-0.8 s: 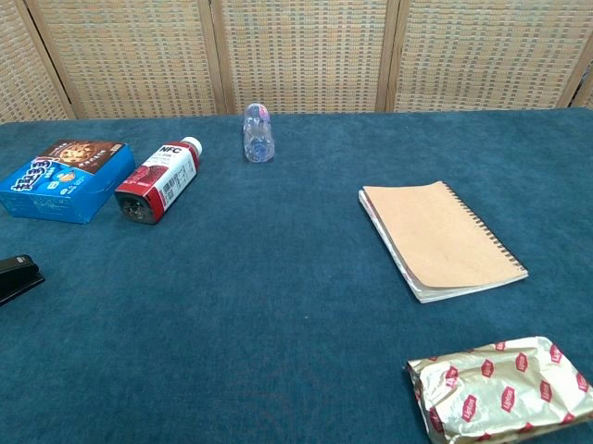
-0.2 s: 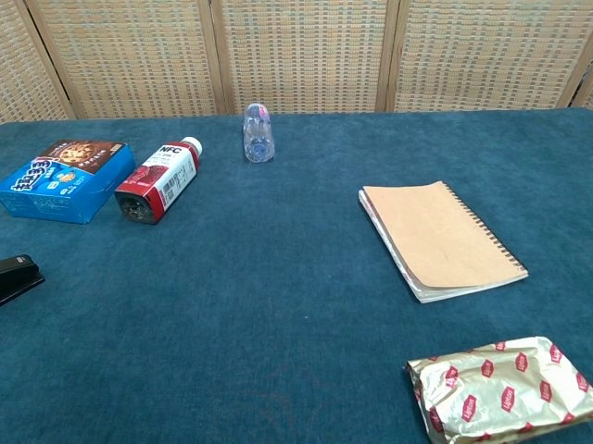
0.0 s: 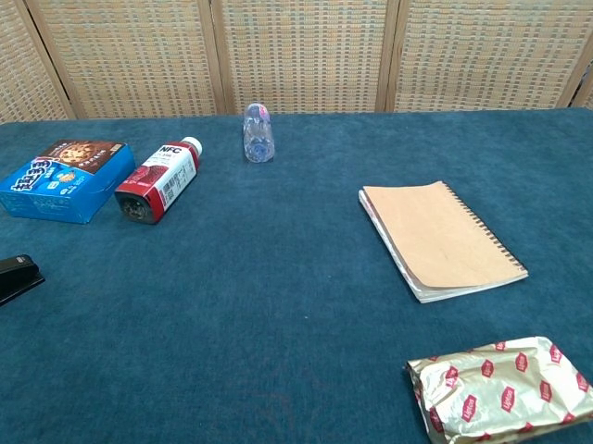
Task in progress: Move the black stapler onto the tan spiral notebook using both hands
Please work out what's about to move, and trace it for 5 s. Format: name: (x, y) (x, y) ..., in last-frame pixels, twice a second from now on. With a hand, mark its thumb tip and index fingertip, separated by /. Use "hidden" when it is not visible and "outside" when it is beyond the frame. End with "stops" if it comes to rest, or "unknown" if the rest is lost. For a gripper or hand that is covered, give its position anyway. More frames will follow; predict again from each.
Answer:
black stapler: (1, 282) (1, 282) (2, 277) (6, 262) (88, 207) (219, 195) (304, 228) (328, 254) stops
left robot hand: outside (9, 226)/(0, 171) (6, 262)/(2, 221) (8, 270)/(8, 238) (96, 212)/(102, 183) (227, 203)/(241, 178) (311, 240)/(327, 217) (333, 260)/(376, 199) (234, 194)/(287, 98) (43, 113)/(83, 0) outside

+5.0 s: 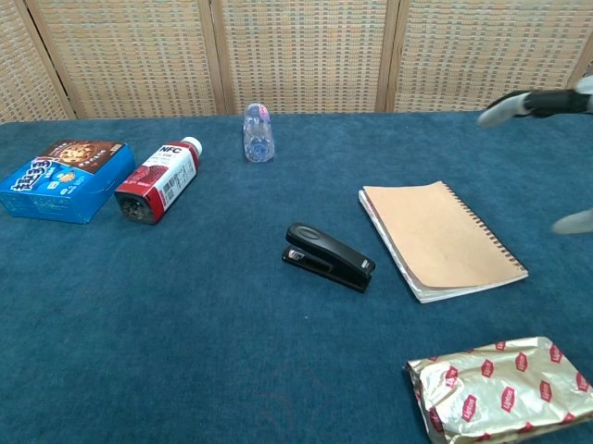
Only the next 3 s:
black stapler: (329, 257) (329, 257) (329, 257) (330, 255) (335, 237) (405, 200) (430, 209)
right robot hand: (554, 228)/(479, 123) (416, 258)/(365, 175) (346, 277)/(308, 203) (341, 280)/(321, 225) (352, 262)/(342, 220) (416, 225)/(411, 182) (437, 229)/(438, 192)

